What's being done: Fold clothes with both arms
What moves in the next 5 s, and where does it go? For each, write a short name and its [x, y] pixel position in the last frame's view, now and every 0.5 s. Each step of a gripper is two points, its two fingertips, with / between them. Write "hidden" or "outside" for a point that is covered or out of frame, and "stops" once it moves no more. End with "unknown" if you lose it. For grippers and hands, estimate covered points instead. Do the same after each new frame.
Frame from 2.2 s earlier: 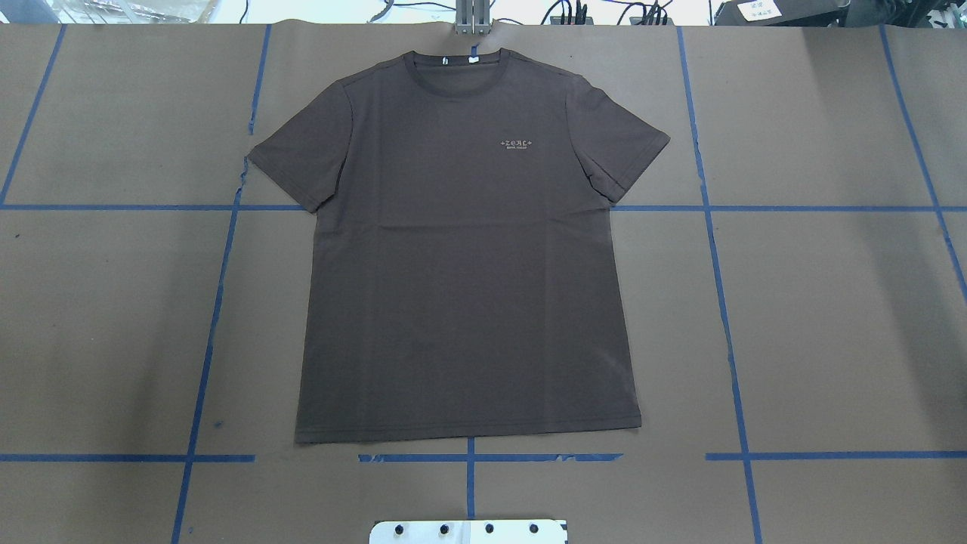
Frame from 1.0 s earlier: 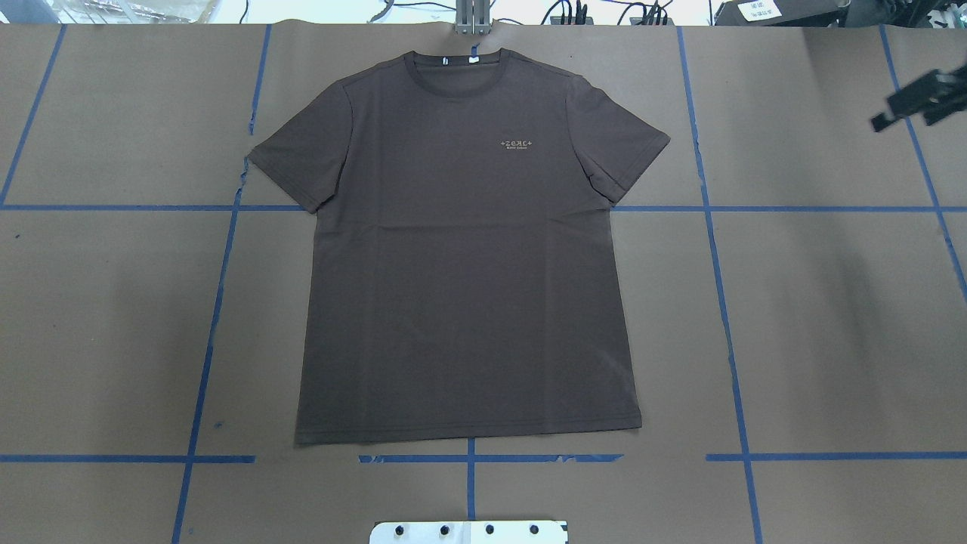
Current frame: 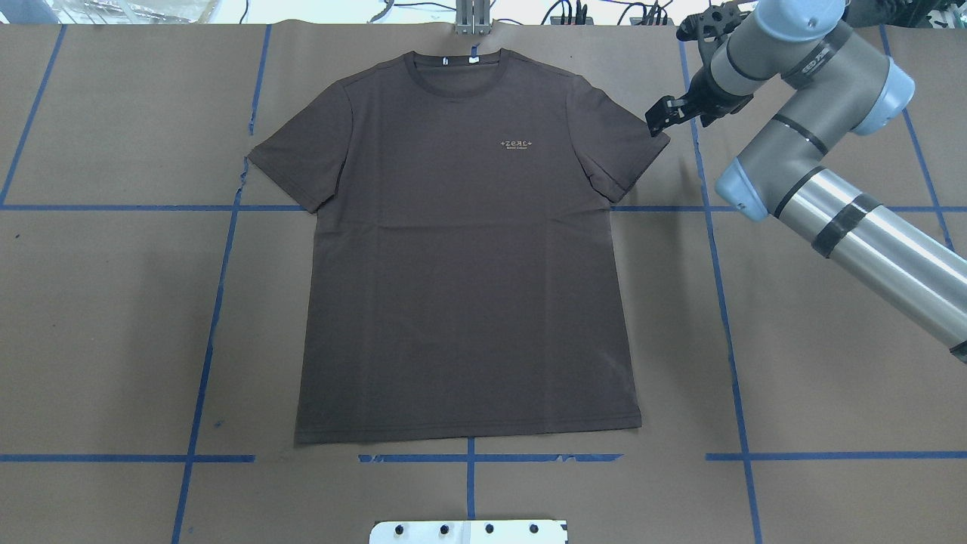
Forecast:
robot's left gripper: outside outside outside outside outside outside outside outside outside outside/[23, 69] [137, 105]/[189, 100]
robot's right gripper: [654, 133]/[700, 124] [646, 139]/[690, 132] [644, 139]/[684, 132] [648, 142]/[685, 136] [653, 142]/[676, 138] [656, 134]/[657, 133] [622, 115]/[622, 115] [547, 131]/[548, 131] [523, 136]/[539, 135] [524, 127]/[571, 125] [585, 129]/[639, 124]

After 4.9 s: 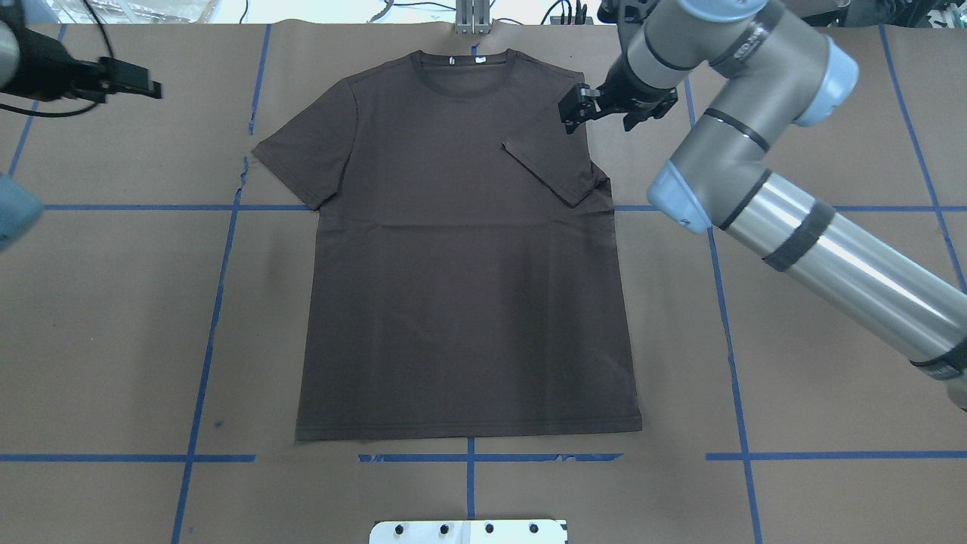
robot's left gripper: [108, 96]/[161, 93] [207, 120]/[258, 113] [227, 140]/[275, 134] [234, 147]/[281, 142] [238, 150]/[284, 145] [244, 149]/[282, 145] [264, 146]/[272, 145] [283, 136]/[284, 136] [362, 110]/[363, 110] [405, 124]/[407, 124] [402, 139]/[428, 132]
robot's right gripper: [572, 128]/[625, 125] [610, 128]/[663, 120] [610, 129]/[663, 121] [610, 130]/[663, 122] [610, 129]/[663, 122] [610, 130]/[663, 122] [610, 133]/[662, 125] stops

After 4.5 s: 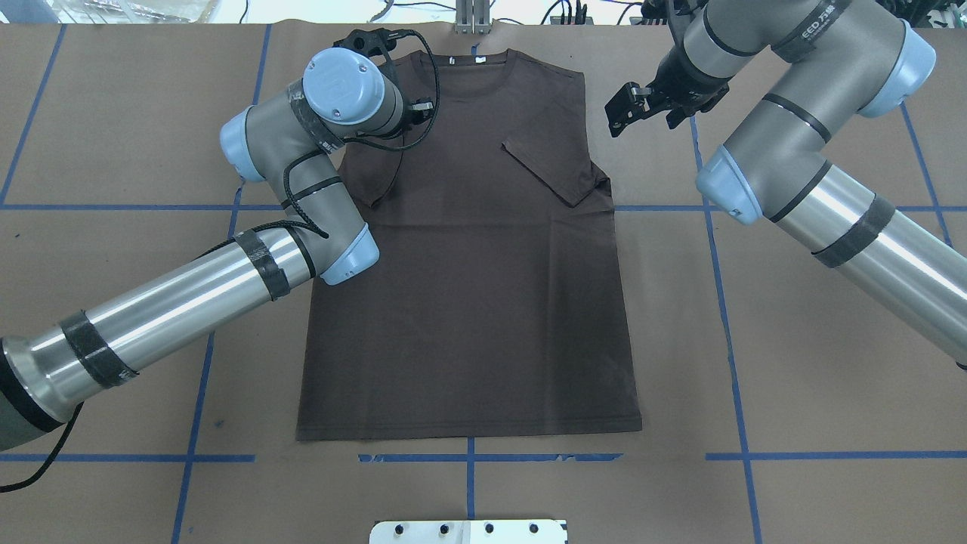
robot's left gripper: [405, 124]/[407, 124] [402, 139]/[428, 132] [338, 177]/[395, 164] [286, 199]/[350, 186] [285, 201]/[351, 188] [286, 200]/[352, 187] [285, 200]/[351, 187] [285, 200]/[351, 186] [285, 199]/[351, 186] [284, 201]/[350, 188] [289, 274]/[353, 260]
robot's right gripper: [614, 132]/[667, 125] [616, 137]/[668, 130] [637, 200]/[690, 195] [617, 326]/[673, 324] [596, 388]/[654, 393] [596, 414]/[654, 421] [602, 419]/[658, 426] [608, 421]/[660, 428] [621, 429]/[645, 432] [629, 430]/[630, 431] [622, 412]/[624, 412]

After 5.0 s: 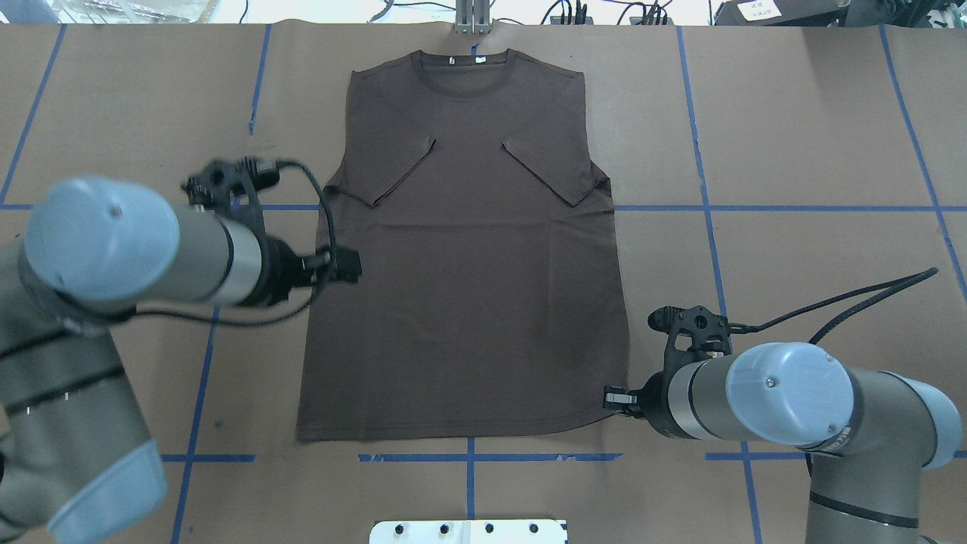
dark brown T-shirt: [467, 257] [466, 256] [466, 256] [465, 255] [465, 255] [463, 256] [461, 258] [462, 268] [471, 310] [482, 345] [475, 305]
robot's left gripper: [289, 287]/[353, 272] [292, 423]/[350, 396] [278, 455]/[333, 426] [273, 452]/[325, 425] [280, 449]/[324, 425] [292, 443]/[317, 429] [307, 432]/[309, 432] [306, 433]/[308, 433] [308, 483]/[310, 482] [306, 505]/[308, 504] [307, 390]/[308, 389]
robot's right gripper: [622, 410]/[624, 410] [619, 391]/[620, 391] [613, 385]/[614, 386] [611, 385]/[612, 385] [609, 382]/[610, 383] [610, 379]/[611, 379] [611, 378]/[613, 378] [621, 393]/[622, 393] [665, 458]/[666, 459] [680, 481]/[681, 482] [640, 361]/[641, 361]

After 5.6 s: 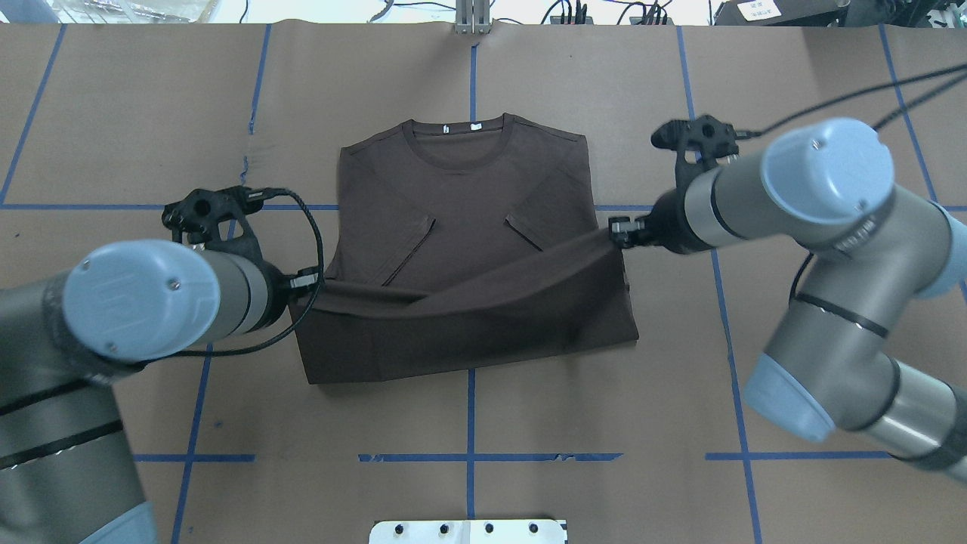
dark brown T-shirt: [467, 258] [467, 229] [466, 219] stops
robot's left gripper: [292, 265]/[294, 264] [293, 193]/[295, 192] [299, 157]/[300, 157] [309, 152]/[310, 152] [317, 148]/[320, 147] [295, 140]/[338, 127] [303, 138]/[356, 121] [302, 135]/[358, 116] stops
robot's right gripper: [626, 208]/[627, 208] [624, 145]/[624, 145] [607, 119]/[608, 119] [605, 117]/[606, 117] [599, 112]/[600, 112] [585, 118]/[607, 116] [591, 194]/[641, 193] [593, 245]/[640, 242] [592, 255]/[623, 253] [595, 261]/[622, 259] [597, 269]/[627, 266]

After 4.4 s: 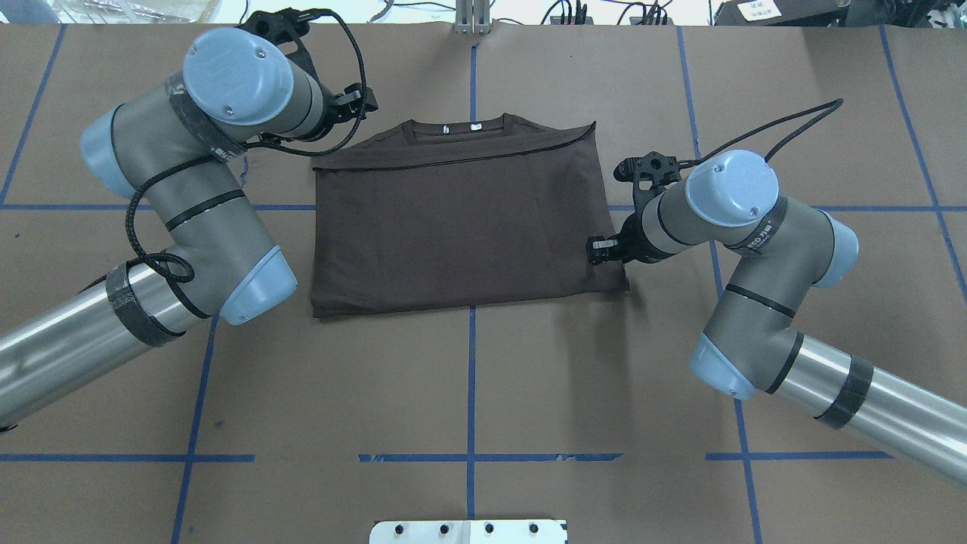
dark brown T-shirt: [468, 218] [468, 218] [469, 219] [480, 230] [516, 267] [539, 305] [558, 339] [568, 358] stops
robot's left gripper: [303, 133]/[359, 113] [301, 131]/[359, 112] [302, 131]/[359, 111] [305, 130]/[363, 110] [308, 129]/[366, 109] [312, 130]/[370, 111] [335, 211]/[391, 188] [364, 332]/[412, 302] [363, 360]/[407, 331] [370, 371]/[408, 345] [390, 355]/[392, 354]
robot's right gripper: [594, 260]/[621, 258] [596, 266]/[626, 263] [600, 275]/[624, 273] [616, 283]/[617, 283] [659, 359]/[660, 359] [677, 492]/[679, 491] [642, 488]/[680, 477] [632, 378]/[687, 372] [631, 354]/[686, 350] stops

